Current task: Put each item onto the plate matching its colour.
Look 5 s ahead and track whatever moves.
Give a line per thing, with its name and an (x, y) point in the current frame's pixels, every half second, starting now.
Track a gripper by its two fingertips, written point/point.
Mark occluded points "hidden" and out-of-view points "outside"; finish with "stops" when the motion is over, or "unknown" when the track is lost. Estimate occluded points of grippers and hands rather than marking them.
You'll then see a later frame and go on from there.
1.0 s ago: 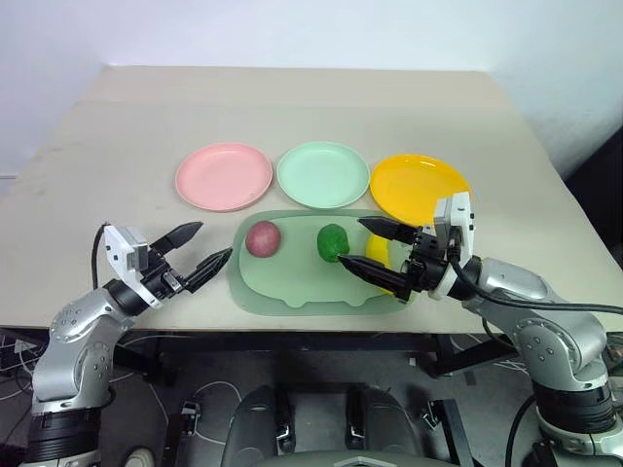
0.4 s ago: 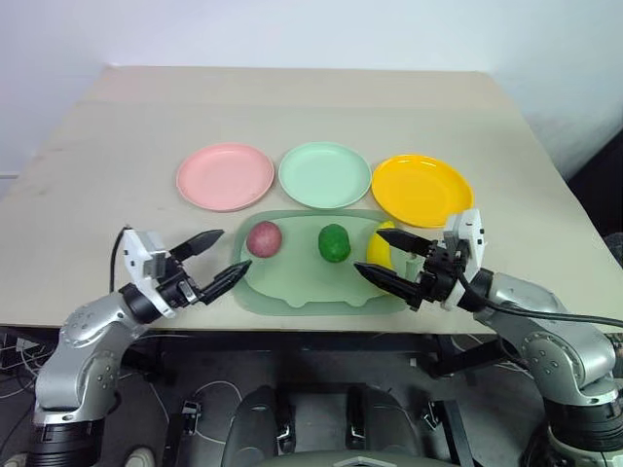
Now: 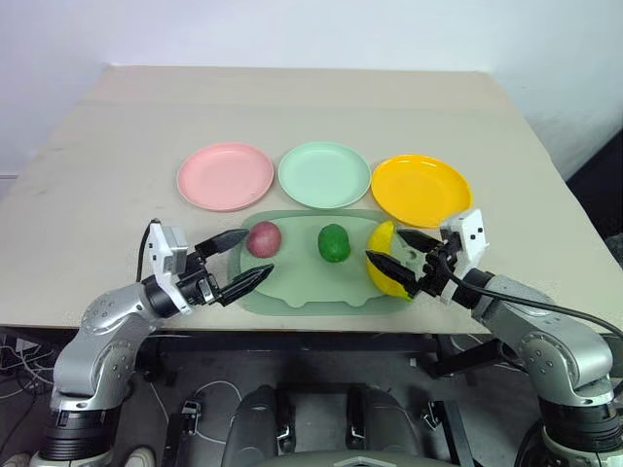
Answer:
yellow banana: (383, 260) (380, 259) (377, 253) (391, 189) (410, 177) (398, 191) (395, 194) (396, 194) (395, 193) stops
green lime: (334, 243) (332, 243) (332, 243) (330, 243) (329, 242) (327, 242) (325, 242) (327, 240) (326, 229) (319, 211) (311, 193)
reddish-purple round fruit: (264, 239) (262, 239) (262, 239) (260, 239) (258, 240) (255, 240) (253, 240) stops
left gripper: (249, 231)/(274, 265) (256, 231)/(279, 264) (256, 230)/(278, 263) (254, 230)/(276, 263) (247, 230)/(273, 262) (242, 228)/(269, 261) (240, 227)/(267, 259) (239, 226)/(266, 258) (237, 222)/(265, 254) (233, 218)/(263, 250) (230, 213)/(261, 245)
right gripper: (365, 251)/(396, 230) (357, 266)/(391, 250) (363, 269)/(390, 256) (376, 213)/(406, 201) (394, 190)/(421, 175) (380, 187)/(412, 174) (334, 217)/(364, 203) (312, 246)/(341, 233) (311, 238)/(340, 224) (305, 218)/(332, 202) (298, 199)/(324, 179)

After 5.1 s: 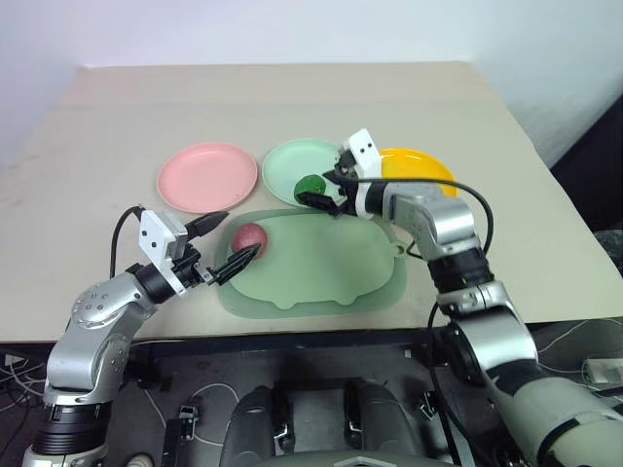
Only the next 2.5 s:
yellow banana: (390, 192) (394, 193) (397, 194) (398, 194) stops
green lime: (310, 190) (313, 190) (317, 191) (319, 191) (325, 192) (325, 192)
reddish-purple round fruit: (249, 240) (252, 240) (251, 235) (242, 223) (202, 179) (207, 186)
left gripper: (229, 212)/(261, 244) (237, 216)/(269, 241) (239, 217)/(270, 238) (230, 207)/(265, 222) (185, 168)/(226, 173) (186, 179)/(228, 186)
right gripper: (297, 196)/(322, 174) (312, 240)/(336, 211) (325, 260)/(349, 226) (330, 255)/(356, 221) stops

